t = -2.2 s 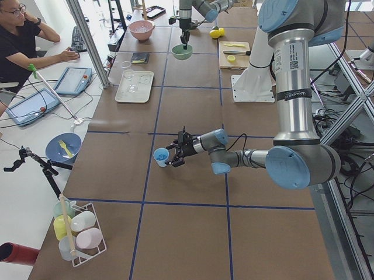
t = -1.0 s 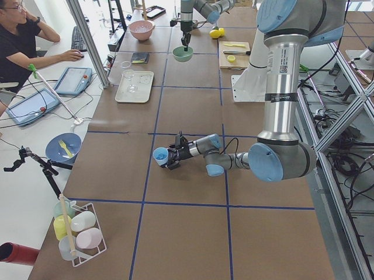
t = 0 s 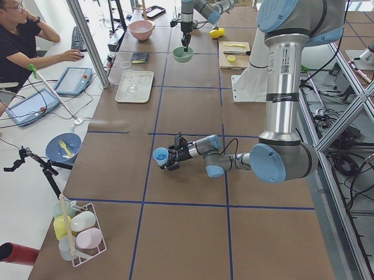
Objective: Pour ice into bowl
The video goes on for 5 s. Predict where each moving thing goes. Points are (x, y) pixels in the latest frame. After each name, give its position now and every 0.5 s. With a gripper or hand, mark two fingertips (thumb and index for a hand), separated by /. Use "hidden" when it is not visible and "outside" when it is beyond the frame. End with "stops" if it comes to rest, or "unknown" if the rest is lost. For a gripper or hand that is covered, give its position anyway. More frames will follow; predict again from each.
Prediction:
light blue cup: (161, 157) (160, 156) (159, 156) (155, 146) (152, 135) (152, 132) (151, 129) (161, 117) (169, 107) (176, 101) (182, 94)
green bowl: (182, 54) (183, 55) (183, 55) (187, 60) (189, 74) (187, 87) (186, 97) stops
hand on the right: (78, 51)/(83, 54) (78, 51)/(83, 54) (78, 51)/(83, 55) (75, 51)/(79, 51) (64, 51)/(68, 48) (52, 50)/(57, 48) (43, 49)/(48, 48) stops
robot's left gripper: (160, 167)/(162, 155) (159, 167)/(160, 155) (157, 166)/(158, 155) (151, 154)/(152, 145) (147, 141)/(150, 132) (146, 140)/(150, 132) (145, 137)/(150, 131) (152, 124)/(156, 119) (168, 106)/(172, 103) (177, 95)/(180, 95) (177, 89)/(180, 95)
robot's right gripper: (186, 52)/(186, 52) (186, 52)/(186, 52) (186, 52)/(187, 52) (189, 56)/(189, 56) (194, 76)/(195, 76) (189, 91)/(190, 91) (183, 91)/(185, 86) (179, 75)/(183, 70) (180, 63)/(183, 58) stops

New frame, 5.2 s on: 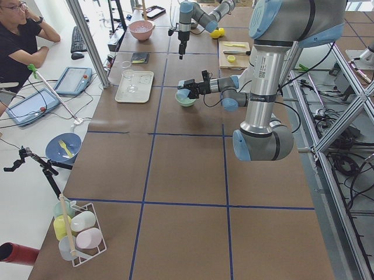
light blue cup: (184, 92) (184, 92) (184, 92) (183, 92) (183, 93) (181, 94) (179, 105) (177, 119) (176, 128) (176, 134) (176, 139)
robot's left gripper: (177, 89)/(180, 96) (177, 86)/(180, 96) (177, 86)/(179, 96) (177, 87)/(178, 98) (177, 84)/(178, 95) (175, 87)/(177, 97) (172, 104)/(175, 115) (168, 118)/(173, 127) (169, 132)/(175, 133) (171, 143)/(175, 137) (172, 148)/(174, 139)
robot's right gripper: (181, 60)/(184, 55) (181, 60)/(184, 55) (181, 60)/(184, 56) (181, 60)/(184, 56) (181, 61)/(184, 56) (182, 61)/(184, 56) (183, 64)/(185, 59) (185, 66)/(187, 61) (185, 67)/(187, 62) (186, 67)/(188, 62) (186, 70)/(188, 65)

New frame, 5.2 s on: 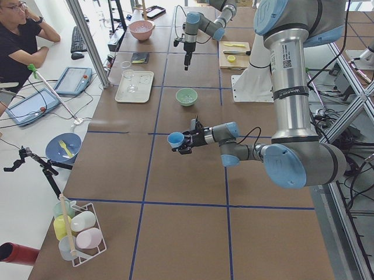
light blue cup: (176, 141) (175, 148) (174, 154) (175, 155) (176, 154) (177, 153) (177, 155) stops
green bowl: (186, 97) (186, 97) (186, 97) (186, 97) (186, 97) (186, 97) (186, 97) (187, 97) (185, 89) (182, 78) (184, 60)
robot's left gripper: (172, 150)/(174, 141) (171, 157)/(172, 147) (170, 164)/(171, 154) (171, 164)/(171, 155) (172, 159)/(173, 146) (173, 155)/(175, 142) (172, 155)/(174, 143) (167, 155)/(169, 143) (162, 155)/(164, 142) (150, 153)/(155, 142) (140, 159)/(149, 150)
robot's right gripper: (186, 71)/(188, 66) (184, 79)/(186, 74) (182, 88)/(185, 81) (183, 92)/(186, 85) (186, 95)/(188, 88) (188, 95)/(189, 93) (189, 95)/(189, 94) (189, 94)/(189, 93) (188, 92)/(188, 91) (183, 79)/(184, 78) (184, 57)/(184, 57)

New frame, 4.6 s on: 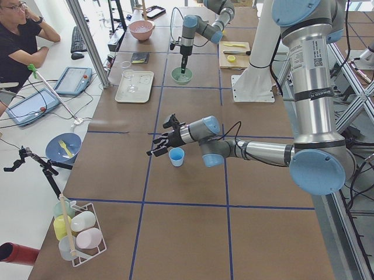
green bowl: (182, 76) (184, 56) (186, 44) (187, 42) (188, 39) stops
robot's left gripper: (148, 153)/(154, 143) (138, 162)/(149, 153) (140, 172)/(152, 162) (141, 174)/(153, 164) (141, 176)/(153, 165) (141, 177)/(153, 166) (144, 180)/(156, 168) (147, 180)/(159, 168) (157, 185)/(167, 170) (164, 194)/(172, 177) (160, 200)/(167, 181)
robot's right gripper: (183, 74)/(183, 74) (185, 54)/(185, 54) (187, 44)/(187, 43) (187, 38)/(187, 38) (189, 35)/(189, 35) (186, 30)/(186, 27) (181, 20)/(180, 15) (182, 8)/(179, 3) (186, 6)/(184, 2) stops

